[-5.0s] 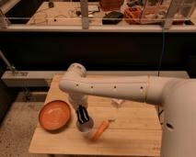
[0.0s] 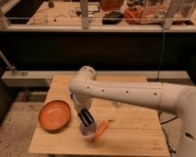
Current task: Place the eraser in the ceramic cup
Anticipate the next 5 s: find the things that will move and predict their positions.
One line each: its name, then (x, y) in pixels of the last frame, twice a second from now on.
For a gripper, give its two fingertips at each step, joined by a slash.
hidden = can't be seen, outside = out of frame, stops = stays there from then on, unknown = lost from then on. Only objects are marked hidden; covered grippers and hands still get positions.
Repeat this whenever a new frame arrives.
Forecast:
robot's right gripper: (82, 109)/(81, 110) (82, 110)/(81, 111) (82, 110)/(81, 111) (82, 111)/(81, 112) (82, 112)/(80, 112) (83, 112)/(79, 114) (83, 112)/(79, 114) (84, 112)/(78, 115) stops

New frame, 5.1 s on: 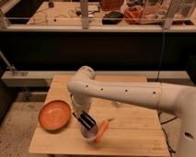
robot's right gripper: (83, 113)/(78, 116) (82, 114)/(79, 116) (82, 115)/(79, 117) (83, 115)/(78, 118) (82, 116)/(79, 118) (81, 117)/(79, 118) (82, 117)/(79, 119) stops

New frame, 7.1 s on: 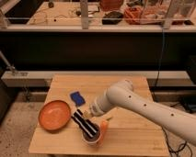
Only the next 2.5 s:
black and white striped eraser: (85, 124) (88, 123) (90, 124) stops
robot's right gripper: (86, 116)/(85, 117) (90, 116)/(89, 117) (92, 116)/(92, 117) (93, 116)/(91, 117) (95, 114)/(88, 121) (98, 113)/(88, 123)

